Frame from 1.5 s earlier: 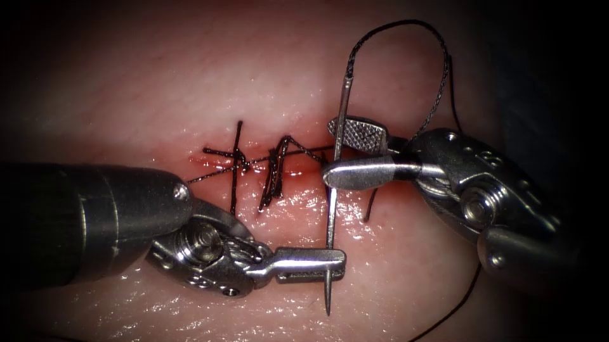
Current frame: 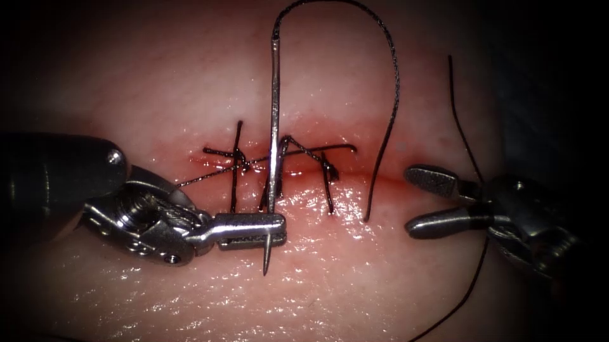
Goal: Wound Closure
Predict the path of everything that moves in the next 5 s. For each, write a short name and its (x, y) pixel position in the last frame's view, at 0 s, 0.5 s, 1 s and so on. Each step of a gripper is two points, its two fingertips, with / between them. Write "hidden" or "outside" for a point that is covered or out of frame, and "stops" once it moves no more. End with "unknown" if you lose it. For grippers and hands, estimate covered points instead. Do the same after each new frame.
curved metal suture needle: (274, 157) (253, 148) (231, 139) (216, 136) (201, 133) (187, 130) (182, 142) (181, 127) stops
black suture thread: (385, 76) (368, 70) (350, 65) (313, 135) (275, 205) (238, 276) (200, 280) (198, 276) (236, 271) (241, 271) (244, 271)
left gripper: (285, 221)/(285, 238) (264, 213)/(265, 231) (243, 204)/(245, 223) (227, 201)/(230, 219) (212, 198)/(215, 216) (196, 195)/(200, 212) (193, 205)/(197, 223) (191, 192)/(195, 209) (192, 188)/(196, 205) stops
right gripper: (405, 174)/(406, 228) (383, 184)/(379, 224) (360, 194)/(351, 219) outside outside outside outside outside outside outside (373, 256)/(370, 291)

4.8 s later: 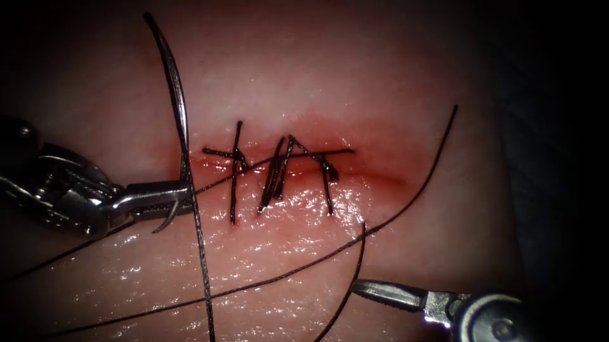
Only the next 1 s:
right gripper: (354, 283)/(352, 289) (401, 215)/(397, 294) (397, 207)/(393, 278)

